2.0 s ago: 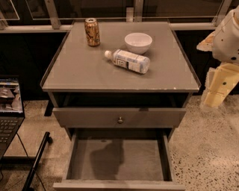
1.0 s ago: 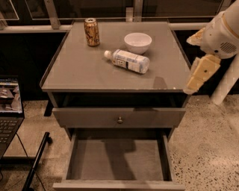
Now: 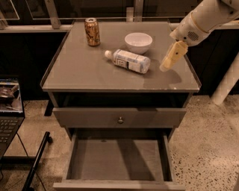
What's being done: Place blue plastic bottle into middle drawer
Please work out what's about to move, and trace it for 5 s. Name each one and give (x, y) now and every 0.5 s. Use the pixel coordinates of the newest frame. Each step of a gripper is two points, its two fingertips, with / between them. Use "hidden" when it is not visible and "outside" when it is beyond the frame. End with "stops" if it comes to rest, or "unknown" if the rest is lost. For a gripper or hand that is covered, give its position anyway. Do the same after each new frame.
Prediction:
robot gripper with yellow fingers: (163, 69)/(171, 35) (159, 70)/(168, 37) (146, 68)/(155, 38) (134, 66)/(143, 38) (133, 65)/(143, 36) (135, 63)/(143, 33) (137, 61)/(142, 30) (140, 68)/(148, 38) (141, 71)/(149, 43) (135, 70)/(141, 47) (136, 66)/(137, 55)

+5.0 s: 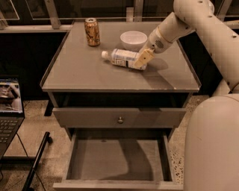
plastic bottle with blue and white label: (126, 59) (126, 58) (126, 58) (129, 61) (132, 68) (137, 79) (141, 89) (138, 94) (136, 98) (135, 115) (139, 123)
robot gripper with yellow fingers: (136, 66)/(137, 55) (136, 66)/(137, 55) (136, 66)/(137, 55) (141, 68)/(141, 57) (145, 77)/(146, 65) (149, 89)/(151, 76) (153, 101)/(156, 88) (151, 105)/(154, 91) (149, 110)/(152, 95) (146, 129)/(151, 114) (147, 139)/(153, 125)

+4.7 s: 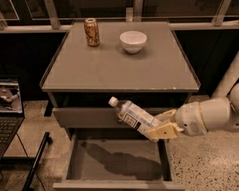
plastic bottle with blue and white label: (136, 119) (140, 126) (140, 129) (139, 132) (138, 138) (137, 146) (136, 154) (139, 154) (140, 153) stops
robot gripper with yellow fingers: (146, 135)/(152, 119) (147, 142)/(153, 128) (146, 145)/(153, 132) (146, 148)/(152, 135) (145, 152)/(151, 141) (144, 158)/(149, 149) (144, 164)/(148, 156) (145, 163)/(149, 156) (145, 161)/(150, 156) stops

